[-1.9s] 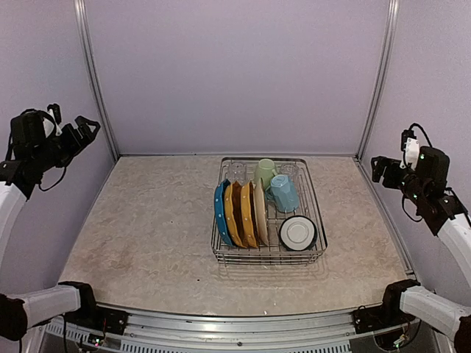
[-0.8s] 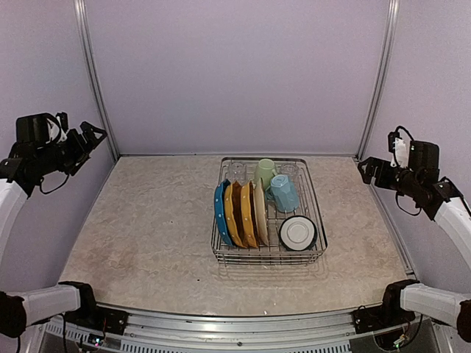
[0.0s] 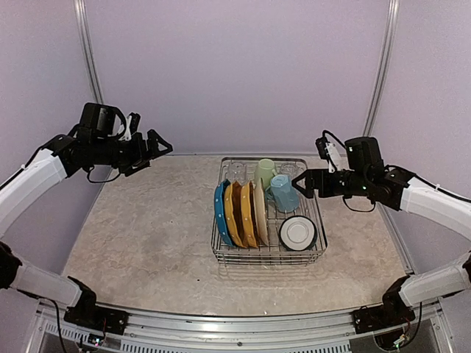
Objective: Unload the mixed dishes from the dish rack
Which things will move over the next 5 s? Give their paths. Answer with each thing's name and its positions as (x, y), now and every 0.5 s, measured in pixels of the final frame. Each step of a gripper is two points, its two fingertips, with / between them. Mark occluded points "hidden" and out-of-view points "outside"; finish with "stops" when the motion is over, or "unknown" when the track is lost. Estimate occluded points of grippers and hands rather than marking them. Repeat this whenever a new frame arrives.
cream plate with bird pattern: (261, 212) (261, 212) (261, 212) (261, 212) (261, 212) (264, 209) (268, 194) (265, 170) (259, 161) (254, 159) (253, 158)
robot's left gripper: (150, 163)/(172, 149) (191, 175)/(218, 170) (188, 174)/(216, 169) (188, 174)/(215, 169) (188, 174)/(215, 169) (187, 175)/(215, 170) (186, 174)/(214, 170) (180, 167)/(205, 155) (204, 163)/(215, 136) (224, 165)/(237, 144) (229, 163)/(237, 153)
robot's right gripper: (292, 183)/(315, 181) (267, 188)/(287, 185) (250, 192)/(264, 191) (250, 197)/(260, 196) (253, 200)/(258, 200) (254, 200)/(259, 200) (257, 180)/(262, 179) (269, 175)/(272, 170) (265, 176)/(267, 170) (259, 183)/(259, 178) (255, 179)/(255, 173)

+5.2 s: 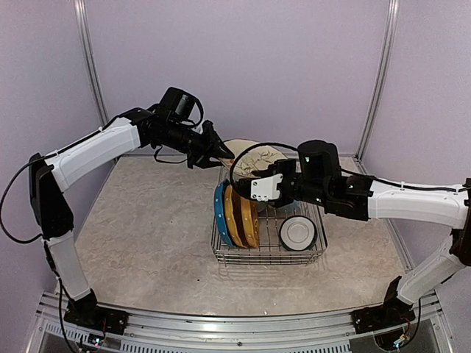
cream plate with bird pattern: (254, 158) (249, 156) (210, 156) (157, 155) (136, 167) (137, 174) (138, 175) stops
robot's left gripper: (228, 163)/(234, 157) (226, 160)/(228, 157) (189, 157)/(191, 155) (132, 156)/(133, 153) (116, 172)/(117, 170) (122, 183)/(123, 181) (121, 181)/(122, 177) (117, 192)/(123, 176) (112, 194)/(121, 174) (125, 174)/(140, 154) (141, 168)/(160, 151)
robot's right gripper: (253, 178)/(253, 173) (249, 181)/(251, 161) (254, 171)/(270, 135) (280, 163)/(309, 145) (303, 170)/(333, 165) (317, 176)/(345, 176) (312, 178)/(339, 177) (308, 180)/(334, 178) (291, 184)/(314, 182) (246, 194)/(263, 191) (235, 200)/(247, 199)

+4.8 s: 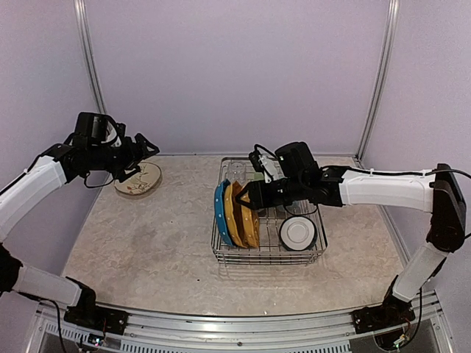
yellow polka-dot plate: (249, 214) (249, 214) (248, 213) (247, 205) (247, 200) (251, 199) (253, 182) (256, 171) (258, 174) (255, 178) (253, 179)
yellow polka-dot plate: (235, 214) (235, 214) (235, 213) (235, 213) (241, 213) (246, 213) stops
blue polka-dot plate: (224, 213) (224, 212) (224, 212) (224, 212) (230, 212) (235, 212) stops
white dish with dark rim: (298, 233) (298, 232) (298, 230) (298, 230) (302, 227) (306, 224) stops
robot's left gripper: (140, 168)/(158, 150) (143, 167)/(162, 151) (143, 167)/(163, 152) (143, 168)/(163, 152) (146, 167)/(166, 151) (152, 166)/(171, 149) (162, 168)/(179, 150) (183, 165)/(197, 144) (210, 161)/(222, 137) (228, 167)/(242, 150) (233, 172)/(242, 164)
robot's right gripper: (236, 200)/(248, 198) (238, 198)/(246, 198) (238, 199)/(240, 199) (239, 194)/(240, 194) (237, 196)/(239, 196) (241, 199)/(243, 198) (251, 171)/(252, 171) (251, 160)/(252, 160) (254, 182)/(255, 181) (249, 187)/(250, 185) (248, 191)/(249, 189)

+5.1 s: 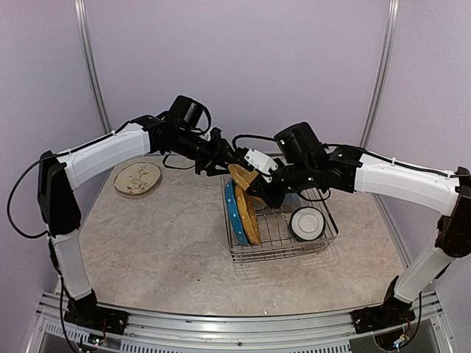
yellow polka-dot plate: (253, 179) (253, 176) (250, 175) (229, 164) (172, 158) (131, 164) (129, 176) (131, 174) (132, 175) stops
robot's left gripper: (234, 171)/(242, 163) (236, 170)/(241, 164) (232, 175)/(236, 169) (208, 165)/(210, 159) (153, 161)/(155, 155) (113, 165)/(114, 159) (116, 181)/(117, 176) (117, 178)/(118, 172) (118, 182)/(120, 176) (114, 195)/(121, 181) (113, 193)/(125, 172)
robot's right gripper: (248, 191)/(248, 190) (247, 192)/(248, 190) (242, 184)/(260, 164) (275, 149)/(307, 139) (301, 167)/(330, 163) (309, 167)/(339, 163) (315, 170)/(344, 167) (318, 171)/(348, 166) (312, 177)/(340, 173) (309, 177)/(337, 174) (287, 183)/(311, 180)

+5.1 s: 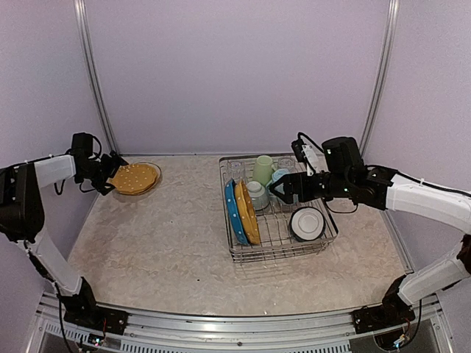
yellow polka-dot plate: (247, 212) (247, 212) (247, 212) (247, 212) (246, 212) (245, 208) (244, 204) (243, 199) (243, 197) (243, 196) (242, 192)
robot's left gripper: (114, 186)/(127, 164) (136, 180)/(153, 160) (140, 182)/(159, 163) (139, 181)/(158, 162) (141, 179)/(160, 160) (144, 175)/(163, 156) (181, 169)/(198, 150) (216, 179)/(235, 163) (232, 182)/(250, 175) (238, 179)/(245, 177) (233, 179)/(242, 178)
robot's right gripper: (270, 189)/(293, 184) (242, 198)/(258, 195) (236, 201)/(245, 199) (232, 207)/(242, 205) (236, 202)/(237, 202) (238, 204)/(239, 203) (237, 194)/(238, 193) (238, 199)/(239, 198) (238, 199)/(239, 198) (237, 200)/(238, 199) (240, 181)/(259, 167)

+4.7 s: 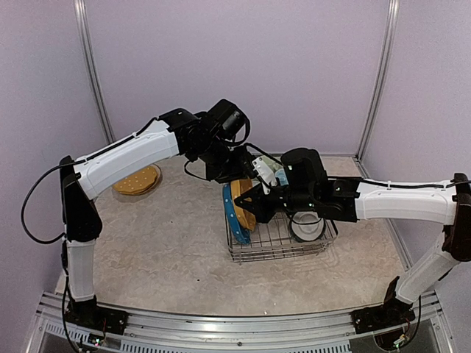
yellow polka-dot plate: (244, 196) (240, 190) (237, 183) (222, 163) (187, 152) (142, 153) (123, 160) (127, 167) (130, 173) stops
robot's left gripper: (237, 179)/(245, 177) (233, 179)/(241, 178) (232, 159)/(241, 159) (212, 158)/(219, 154) (175, 138)/(177, 131) (116, 148)/(118, 142) (107, 160)/(108, 154) (114, 172)/(114, 167) (114, 180)/(117, 169) (112, 184)/(119, 168) (107, 188)/(119, 170)
robot's right gripper: (237, 200)/(238, 199) (251, 167)/(275, 154) (284, 178)/(310, 171) (287, 179)/(313, 172) (285, 182)/(311, 175) (319, 180)/(348, 178) (323, 180)/(349, 177) (321, 176)/(345, 173) (321, 175)/(345, 173) (320, 165)/(345, 165) (308, 159)/(332, 156)

